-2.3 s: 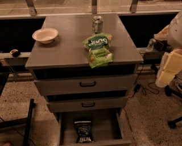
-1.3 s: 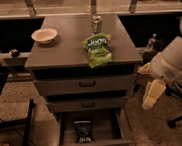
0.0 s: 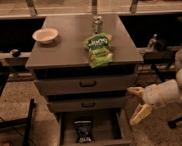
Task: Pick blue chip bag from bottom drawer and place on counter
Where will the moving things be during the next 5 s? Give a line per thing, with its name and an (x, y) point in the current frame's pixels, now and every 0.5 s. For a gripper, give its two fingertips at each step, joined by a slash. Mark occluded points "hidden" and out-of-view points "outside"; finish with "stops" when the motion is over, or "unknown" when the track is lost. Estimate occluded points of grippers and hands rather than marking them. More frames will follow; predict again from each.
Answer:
robot gripper: (128, 89)/(132, 123) (125, 91)/(127, 125) (123, 91)/(124, 124) (120, 98)/(121, 130) (117, 99)/(121, 129) (112, 98)/(114, 125) (109, 99)/(109, 126) (107, 101)/(107, 123) (104, 105)/(104, 117) (105, 107)/(105, 121) (106, 108)/(109, 135)

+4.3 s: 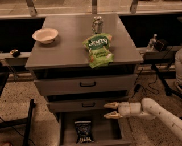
robot gripper: (104, 106)/(104, 116) (106, 108)/(108, 130) (107, 111)/(110, 137) (106, 116)/(108, 141) (103, 121)/(100, 143) (104, 120)/(100, 142) (100, 122)/(95, 143) (94, 125)/(90, 145) (93, 125)/(89, 143) (93, 124)/(89, 141) (92, 124)/(88, 141)

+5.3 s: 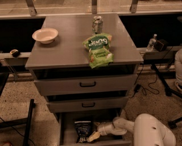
blue chip bag: (84, 132) (83, 132) (80, 133) (79, 133) (78, 133) (76, 135) (73, 140) (71, 142) (73, 137) (75, 129) (76, 123)
robot gripper: (94, 123)/(88, 140) (90, 126)/(87, 138) (86, 131)/(84, 134) (85, 130)/(83, 134) (83, 130)/(82, 133) (81, 130)/(80, 134) (79, 131)/(78, 137) (77, 134)/(77, 139) (78, 129)/(78, 134) (81, 122)/(81, 127) (82, 117)/(81, 122)

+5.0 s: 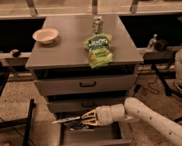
blue chip bag: (76, 123) (76, 120) (78, 112) (78, 102) (74, 92) (68, 80) (59, 64) (56, 46) (59, 37) (63, 35) (65, 36)
robot gripper: (82, 117)/(81, 122) (82, 113)/(82, 118) (83, 105)/(83, 109) (83, 94)/(83, 98) (79, 83)/(79, 87) (72, 70)/(72, 74) (62, 52)/(62, 56) (60, 32)/(59, 38) (65, 24)/(63, 30) (71, 23)/(69, 28) (73, 25)/(71, 30)

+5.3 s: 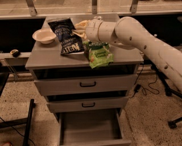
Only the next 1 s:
blue chip bag: (67, 36) (71, 43) (72, 44)
robot gripper: (75, 26)/(72, 31) (77, 16)/(72, 39) (86, 3)/(76, 46)

